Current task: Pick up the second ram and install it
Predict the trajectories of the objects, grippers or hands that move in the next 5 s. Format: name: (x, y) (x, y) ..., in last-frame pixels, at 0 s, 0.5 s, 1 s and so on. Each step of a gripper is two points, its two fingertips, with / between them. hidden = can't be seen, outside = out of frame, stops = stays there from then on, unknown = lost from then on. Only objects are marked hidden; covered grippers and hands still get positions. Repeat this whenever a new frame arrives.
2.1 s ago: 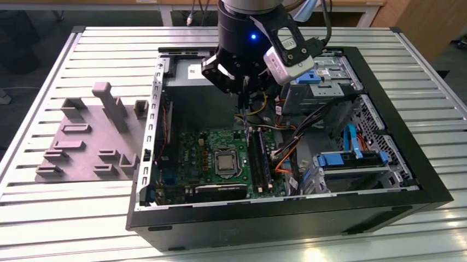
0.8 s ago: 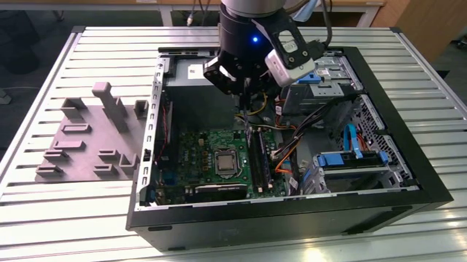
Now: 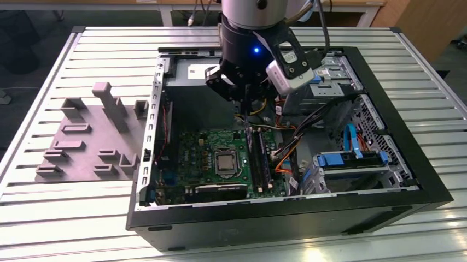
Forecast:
RAM stick: (247, 117) (247, 117) (247, 118) (247, 118) (248, 120) (249, 123) (250, 126) (250, 129) stops
gripper: (246, 115)/(244, 115) (246, 116)/(244, 116) (246, 116)/(244, 116) (246, 116)/(244, 116) (248, 116)/(246, 116) (249, 119)/(247, 119) (249, 123)/(247, 123) (249, 126)/(246, 127) stops

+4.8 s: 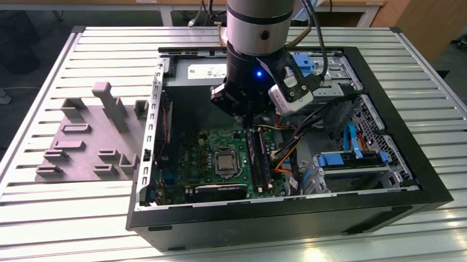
RAM stick: (250, 131) (250, 132) (250, 134) (250, 137) (250, 140) (250, 141) (250, 141) (250, 142) (250, 142) (251, 144) (253, 146)
gripper: (248, 128)/(246, 128) (248, 128)/(246, 128) (249, 130)/(247, 131) (250, 133)/(248, 133) (250, 135)/(248, 136) (250, 137)/(248, 137) (250, 137)/(248, 137) (250, 137)/(248, 137) (250, 138)/(248, 138) (250, 140)/(248, 140) (253, 142)/(251, 142)

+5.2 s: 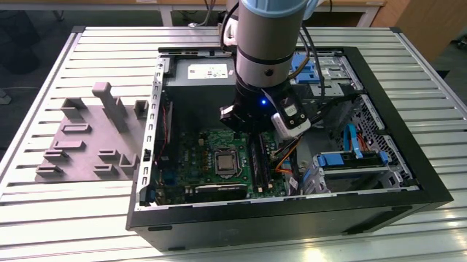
gripper: (253, 143)/(251, 143) (253, 143)/(251, 143) (253, 143)/(251, 143) (253, 144)/(251, 144) (253, 146)/(251, 146) (254, 147)/(252, 147) (254, 149)/(252, 149) stops

